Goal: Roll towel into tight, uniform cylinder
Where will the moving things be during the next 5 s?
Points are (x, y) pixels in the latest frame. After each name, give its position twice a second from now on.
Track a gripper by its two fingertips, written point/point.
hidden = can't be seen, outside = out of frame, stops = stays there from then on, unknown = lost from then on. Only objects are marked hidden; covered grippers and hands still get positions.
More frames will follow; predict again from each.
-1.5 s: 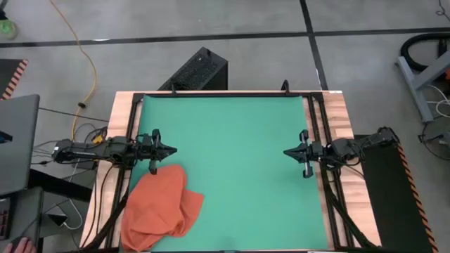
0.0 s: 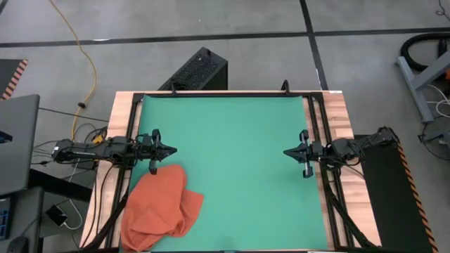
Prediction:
orange towel: (159, 207) (159, 207) (159, 207) (159, 207) (159, 207) (159, 207) (159, 207) (159, 207) (159, 207) (172, 199) (226, 166)
robot's left gripper: (177, 150)/(177, 150) (177, 150)/(177, 150) (175, 138)/(175, 138) (172, 144)/(172, 145) (191, 167)/(189, 172) (209, 190)/(207, 195) (203, 192)/(200, 197) (198, 191)/(196, 196) (195, 193)/(195, 193) (217, 172)/(217, 172) (229, 122)/(229, 122)

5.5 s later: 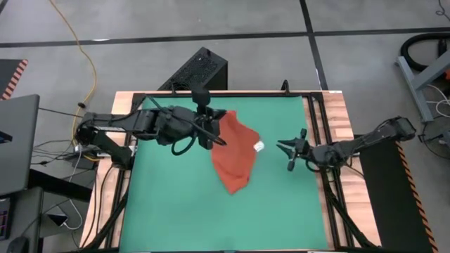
orange towel: (234, 150) (229, 153) (228, 154) (228, 154) (229, 152) (237, 133) (237, 117) (235, 101) (233, 109) (231, 134) (231, 131)
robot's left gripper: (225, 108)/(225, 108) (224, 116)/(224, 116) (221, 118)/(221, 118) (219, 119)/(219, 119) (213, 117)/(213, 117) (202, 101)/(202, 101) (200, 51)/(200, 51) (189, 54)/(189, 54) (189, 126)/(189, 126) (188, 142)/(188, 142) (190, 124)/(190, 124)
robot's right gripper: (276, 146)/(277, 142) (262, 141)/(266, 133) (244, 132)/(245, 124) (245, 136)/(246, 131) (249, 127)/(249, 127) (274, 104)/(274, 104) (297, 64)/(297, 64) (297, 68)/(297, 68) (277, 125)/(277, 125) (273, 136)/(273, 136) (276, 117)/(276, 117)

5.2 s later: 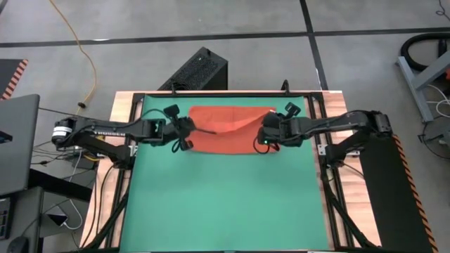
orange towel: (231, 130) (231, 127) (231, 127) (231, 127) (231, 127) (231, 127) (231, 127) (231, 130) (229, 139) (228, 143) (228, 143)
robot's left gripper: (191, 121)/(191, 121) (190, 116)/(190, 116) (191, 116)/(191, 116) (191, 116)/(191, 116) (189, 118)/(190, 120) (196, 123)/(197, 126) (193, 139)/(194, 142) (193, 149)/(193, 149) (204, 179)/(204, 179) (206, 173)/(206, 173) (200, 169)/(200, 169)
robot's right gripper: (275, 114)/(275, 114) (277, 109)/(277, 109) (276, 109)/(276, 109) (272, 114)/(273, 112) (276, 108)/(278, 106) (258, 123)/(259, 120) (257, 141)/(258, 138) (258, 140)/(259, 137) (248, 151)/(248, 148) (226, 137)/(227, 134) (217, 132)/(217, 130)

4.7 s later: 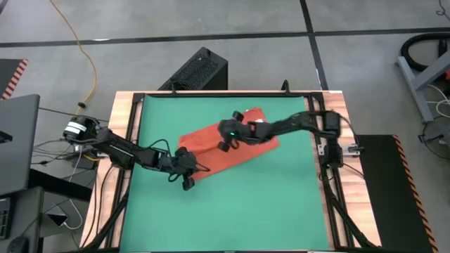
robot's left gripper: (201, 170)/(201, 170) (198, 169)/(198, 169) (198, 167)/(198, 167) (193, 162)/(193, 162) (192, 163)/(192, 163) (191, 166)/(191, 166) (191, 166)/(191, 166) (191, 165)/(191, 165) (195, 166)/(195, 166) (204, 172)/(204, 172) (213, 183)/(213, 183)
robot's right gripper: (219, 129)/(220, 127) (217, 131)/(218, 129) (216, 129)/(216, 128) (216, 128)/(216, 128) (213, 122)/(214, 121) (213, 128)/(213, 124) (211, 128)/(210, 123) (212, 127)/(211, 122) (224, 153)/(223, 149) (215, 187)/(214, 184) (217, 198)/(216, 194)

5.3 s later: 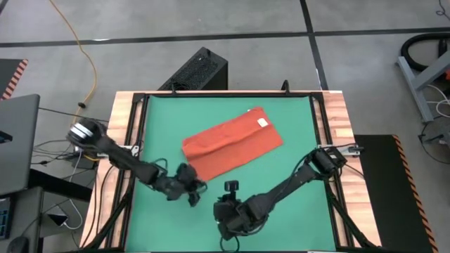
orange towel: (232, 144) (232, 144) (232, 144) (232, 145) (232, 159) (234, 161) stops
robot's left gripper: (206, 186)/(206, 186) (184, 168)/(184, 168) (183, 170)/(183, 170) (182, 172)/(182, 172) (183, 172)/(183, 172) (195, 193)/(195, 194) (198, 191)/(198, 196) (198, 189)/(198, 191) (194, 185)/(194, 185) (189, 188)/(189, 188) (188, 183)/(188, 183)
robot's right gripper: (218, 200)/(218, 196) (200, 178)/(200, 177) (198, 179)/(198, 178) (201, 184)/(201, 183) (218, 208)/(218, 207) (232, 217)/(232, 217) stops

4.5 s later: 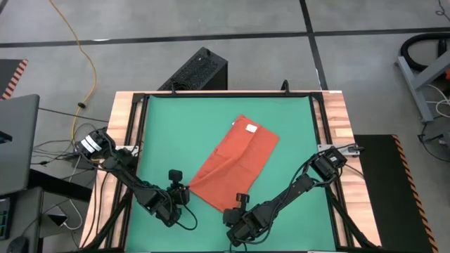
robot's left gripper: (189, 188)/(189, 188) (188, 183)/(188, 183) (189, 182)/(189, 182) (184, 183)/(184, 183) (183, 179)/(182, 183) (186, 185)/(186, 190) (191, 196)/(190, 200) (195, 188)/(194, 192) stops
robot's right gripper: (232, 217)/(232, 217) (232, 218)/(232, 218) (232, 218)/(232, 218) (232, 220)/(232, 219) (232, 221)/(232, 220) (232, 221)/(232, 220) (232, 221)/(232, 220) (232, 221)/(232, 220) (232, 220)/(232, 220) (233, 219)/(233, 218) (227, 226)/(228, 217)

